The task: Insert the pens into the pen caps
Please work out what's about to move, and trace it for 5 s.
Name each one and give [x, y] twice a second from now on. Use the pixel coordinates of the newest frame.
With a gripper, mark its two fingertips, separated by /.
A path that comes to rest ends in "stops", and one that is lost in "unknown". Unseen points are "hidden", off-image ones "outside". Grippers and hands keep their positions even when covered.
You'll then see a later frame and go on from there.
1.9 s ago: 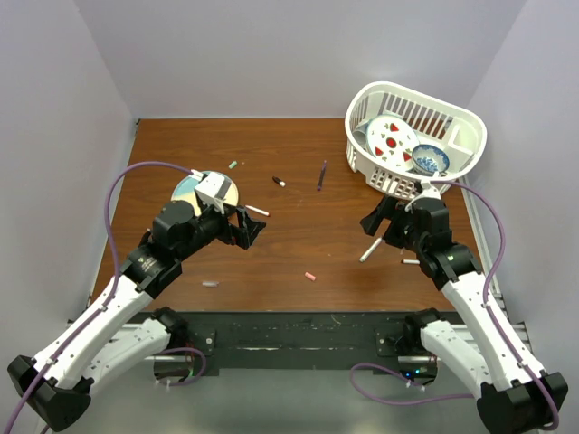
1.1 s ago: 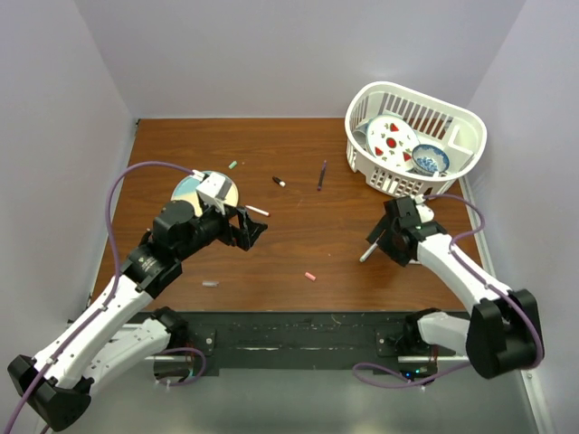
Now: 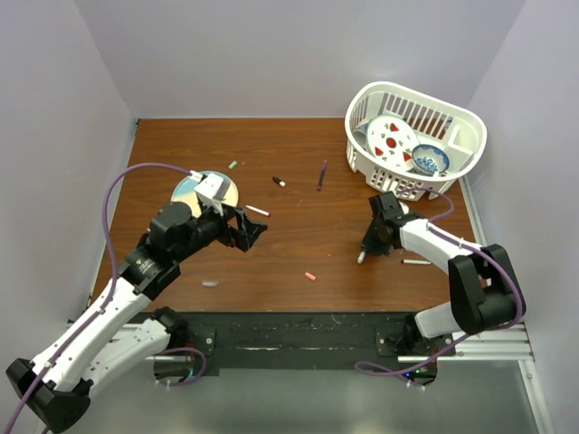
long white marker pen: [367, 249] [343, 235] [318, 239] [313, 238] [311, 240] [311, 236] [314, 238] [328, 237] [338, 236] [339, 234] [339, 231]
robot's left gripper: [240, 210]/[265, 224] [262, 220]/[283, 228] [294, 214]/[308, 218] [306, 220]/[315, 224] [317, 231]/[318, 231] [318, 225]/[318, 225] [316, 224]/[323, 227] [259, 153]/[283, 153] [223, 143]/[242, 143] [229, 147]/[240, 149] [231, 156]/[238, 158]
robot's right gripper: [364, 250]/[365, 250] [343, 239]/[343, 239] [318, 243]/[318, 243] [309, 244]/[310, 244] [306, 245]/[312, 243] [307, 248]/[310, 246] [308, 248]/[309, 248] [321, 248]/[321, 247] [334, 246]/[334, 246] stops

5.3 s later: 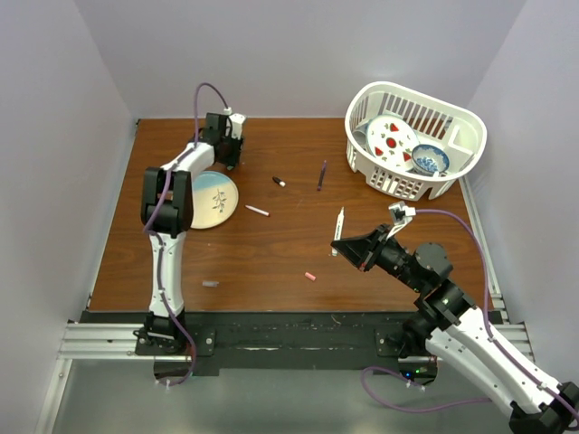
long white marker pen: [338, 231] [339, 231] [339, 233] [350, 233] [365, 237] [374, 239] [379, 238] stops
green pen cap: [233, 165] hidden hidden hidden hidden hidden hidden [263, 258] stops
robot's left gripper: [229, 159]/[238, 162] [229, 161]/[237, 164] [235, 167]/[235, 167] [288, 192]/[288, 192] [271, 256]/[271, 256] [262, 261]/[262, 261] [270, 230]/[266, 261] [253, 185]/[281, 209] [255, 244]/[274, 240] [256, 255]/[270, 246] [261, 261]/[268, 256]
robot's right gripper: [333, 242]/[334, 242] [334, 242]/[334, 241] [334, 243]/[335, 243] [346, 244]/[347, 243] [359, 247]/[360, 247] [366, 250]/[367, 249] [373, 246]/[374, 246] stops

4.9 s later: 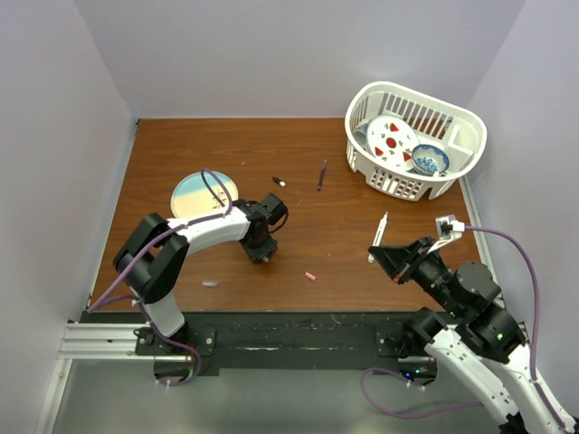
long white marker pen: [379, 237] [380, 237] [349, 242] [308, 247] [299, 246] [302, 243] [301, 242] [300, 229] [298, 232] [296, 237] [295, 235]
green pen cap: [263, 258] [263, 258] hidden [295, 212] [299, 210] [298, 211] [298, 215] [299, 203] [296, 207] [292, 212] [292, 212]
robot's left gripper: [261, 260]/[268, 256] [262, 259]/[264, 258] [265, 250]/[265, 250] [294, 216]/[294, 216] [300, 215]/[300, 215] [299, 216]/[299, 216] [299, 222]/[299, 222] [298, 225]/[303, 228] [297, 226]/[303, 229] [302, 229]/[303, 230] [302, 230]/[302, 230]
robot's right gripper: [371, 246]/[372, 246] [373, 246]/[373, 246] [348, 252]/[348, 252] [307, 257]/[308, 257] [297, 257]/[298, 257] [300, 254]/[301, 254] [300, 252]/[300, 252] [298, 239]/[299, 239] [297, 242]/[298, 242] [292, 250]/[294, 247] [284, 253]/[284, 252]

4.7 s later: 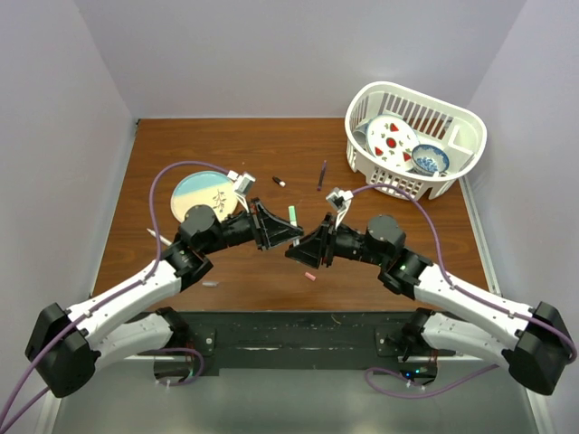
long white marker pen: [295, 236] [295, 234] [297, 235] [297, 239] [296, 242] [296, 242] [295, 243] [289, 238] [284, 238] stops
robot's left gripper: [302, 230]/[302, 230] [301, 224]/[304, 230] [293, 211]/[304, 231] [294, 203]/[306, 222] [296, 204]/[304, 220] [303, 211]/[309, 224] [305, 220]/[305, 221] [298, 216]/[299, 217] [290, 218]/[291, 219] stops
robot's right gripper: [286, 253]/[289, 248] [283, 252]/[284, 250] [285, 253]/[286, 251] [286, 259]/[286, 257] [286, 262]/[287, 261] [286, 264]/[286, 262] [285, 265]/[286, 263] [280, 256]/[281, 254] stops

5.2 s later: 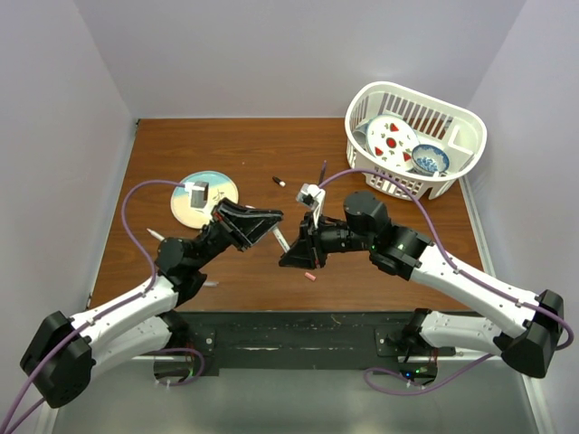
long white marker pen: [281, 240] [284, 237] [290, 234] [284, 248] [275, 257] [286, 256] [292, 256] stops
robot's left gripper: [286, 220]/[286, 221] [288, 221]/[288, 222] [300, 210]/[300, 211] [294, 220]/[295, 220] [277, 236]/[279, 236] [269, 233]/[280, 233] [224, 177]/[256, 177] [233, 218]/[260, 224] [233, 224]/[257, 232] [238, 232]/[260, 242] [238, 232]/[259, 242]
robot's right gripper: [280, 256]/[281, 254] [280, 257]/[281, 255] [286, 249]/[288, 246] [306, 282]/[315, 262] [312, 282]/[323, 262] [314, 279]/[328, 262] [314, 269]/[331, 256] [323, 255]/[349, 256] [371, 242]/[386, 256] [397, 250]/[406, 266] [404, 253]/[411, 268]

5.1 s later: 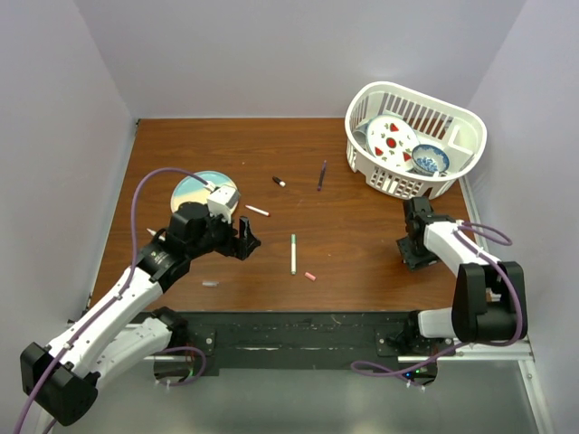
short white pen: [421, 262] [418, 261] [406, 247] [344, 232] [297, 243] [289, 246] [291, 242] [293, 244] [297, 246] [325, 242] [342, 242]
robot's left gripper: [237, 232]/[259, 242] [236, 231]/[258, 241] [235, 230]/[257, 239] [265, 228]/[280, 234] [287, 216]/[297, 220] [288, 216]/[296, 220] [295, 225]/[296, 226] [299, 230]/[299, 230] [295, 230]/[303, 234] [275, 199]/[299, 204] [269, 159]/[290, 175]
robot's right gripper: [405, 254]/[411, 267] [410, 262]/[411, 263] [399, 247]/[399, 247] [340, 237]/[340, 237] [296, 253]/[296, 253] [292, 249]/[292, 249] [292, 246]/[292, 246] [287, 250]/[291, 247] [288, 251]/[288, 250] [320, 246]/[321, 245] [336, 247]/[337, 247]

